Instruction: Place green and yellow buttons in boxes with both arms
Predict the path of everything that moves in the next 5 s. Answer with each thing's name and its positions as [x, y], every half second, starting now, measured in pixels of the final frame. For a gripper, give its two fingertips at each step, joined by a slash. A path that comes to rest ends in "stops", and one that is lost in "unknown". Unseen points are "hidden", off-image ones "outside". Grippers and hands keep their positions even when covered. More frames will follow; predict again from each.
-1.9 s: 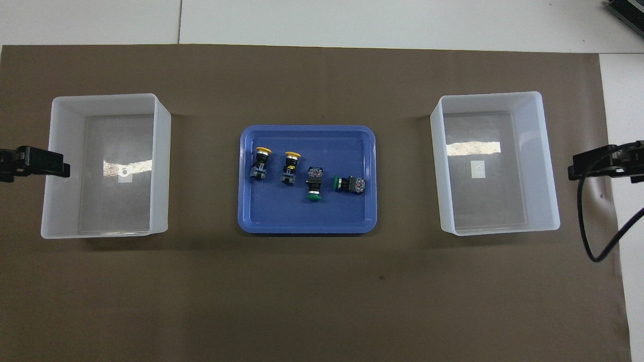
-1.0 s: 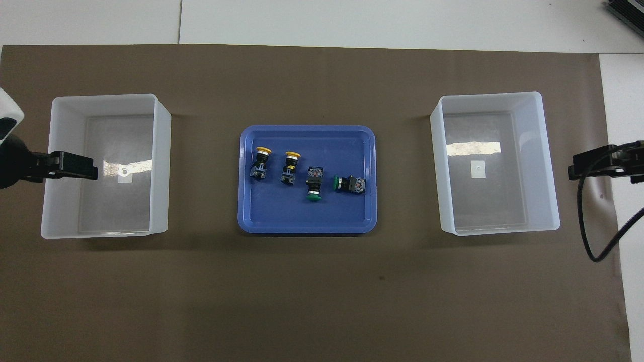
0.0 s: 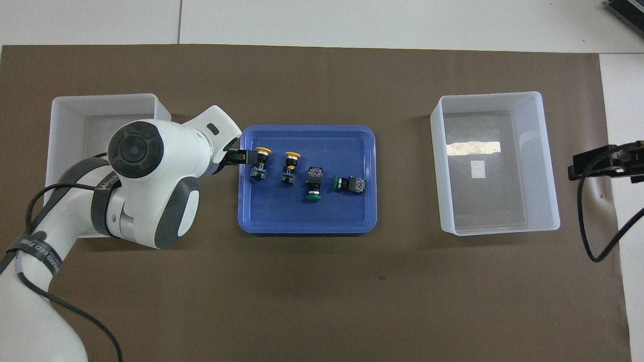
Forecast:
yellow push button: [261, 163] [261, 163] hidden hidden hidden [124, 123] [116, 132] [136, 140] [140, 142] hidden hidden
robot's left gripper: [247, 155]/[209, 154] [275, 168]/[240, 164] [276, 170]/[249, 167] [272, 169]/[255, 168] [223, 138]/[210, 140] [118, 130]/[103, 132] [127, 141]/[113, 141] [135, 128]/[96, 128] [151, 124]/[109, 120] [221, 139]/[181, 134] [247, 151]/[209, 146]
robot's right gripper: [633, 175]/[574, 173] [633, 175]/[574, 173] [633, 175]/[574, 173] [635, 175]/[576, 173] [632, 171]/[572, 171] [501, 129]/[453, 129] [366, 154]/[327, 146] [327, 183]/[293, 177] [328, 186]/[299, 182] [325, 186]/[302, 183] [324, 184]/[310, 181]

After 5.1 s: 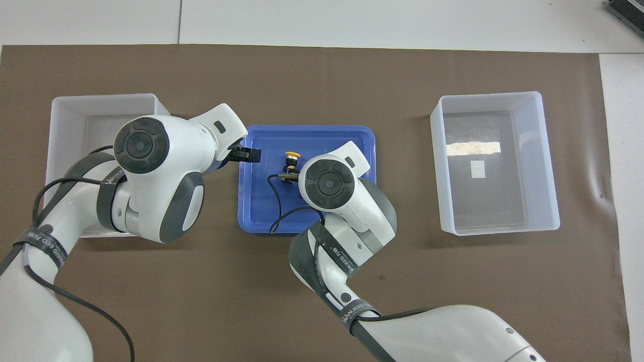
yellow push button: [290, 168] [290, 168] hidden [220, 136] [152, 127] [102, 128] [121, 138] stops
green push button: hidden [413, 128] [502, 126] [503, 138] [498, 153] [498, 153] hidden [498, 153] stops
robot's left gripper: [250, 152]/[212, 147] [291, 167]/[257, 161] [304, 174]/[275, 169] [269, 145]/[256, 144] [152, 125]/[137, 125] [104, 127]/[90, 126] [124, 131]/[98, 129] [110, 133]/[68, 128] [89, 141]/[40, 141] [61, 130]/[7, 130] [57, 144]/[3, 146]
robot's right gripper: [327, 179]/[312, 177] [421, 135]/[404, 132] [509, 130]/[492, 131] [509, 145]/[493, 146] [518, 141]/[485, 143] [490, 125]/[450, 135] [414, 141]/[387, 170] [377, 155]/[359, 186] [363, 169]/[347, 201] [363, 175]/[351, 198] [355, 179]/[347, 192]

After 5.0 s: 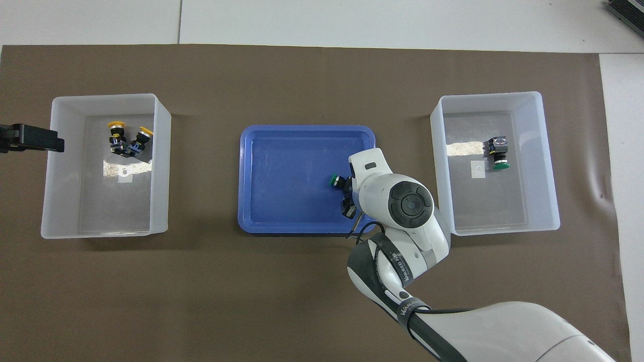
green push button: [346, 185] [391, 155] [490, 160] [487, 175] [479, 179] stops
robot's left gripper: [57, 145]/[3, 146] [58, 146]/[5, 147] [61, 166]/[8, 168] stops
robot's right gripper: [355, 178]/[347, 192] [399, 153]/[387, 165] [503, 159]/[488, 167] [497, 180]/[482, 186] [499, 178]/[472, 185] [516, 154]/[478, 158] [514, 156]/[471, 154] [591, 157]/[537, 149] outside/[595, 153] [640, 165]/[584, 160] [639, 169]/[582, 167]

